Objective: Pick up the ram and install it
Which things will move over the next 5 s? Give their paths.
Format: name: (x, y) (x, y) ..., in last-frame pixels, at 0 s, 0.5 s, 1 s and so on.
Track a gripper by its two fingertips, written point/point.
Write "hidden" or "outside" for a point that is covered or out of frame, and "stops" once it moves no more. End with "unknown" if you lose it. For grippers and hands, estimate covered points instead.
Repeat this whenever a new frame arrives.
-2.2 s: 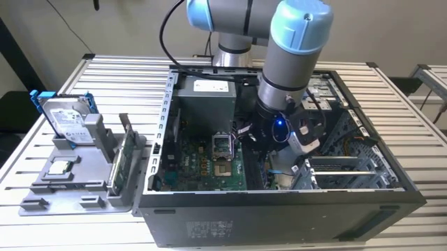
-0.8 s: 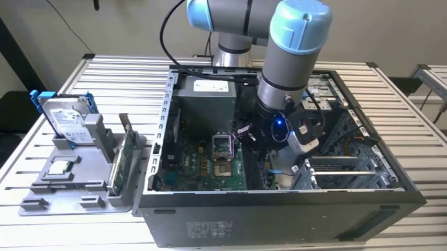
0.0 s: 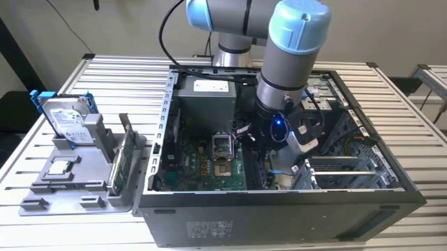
gripper: (260, 159)/(259, 159) (260, 159)/(259, 159) (260, 160)/(258, 160) (260, 160)/(258, 160) (260, 160)/(258, 160) (262, 160)/(257, 160) (263, 157)/(257, 157) (264, 151)/(259, 151) (265, 149)/(260, 149) stops

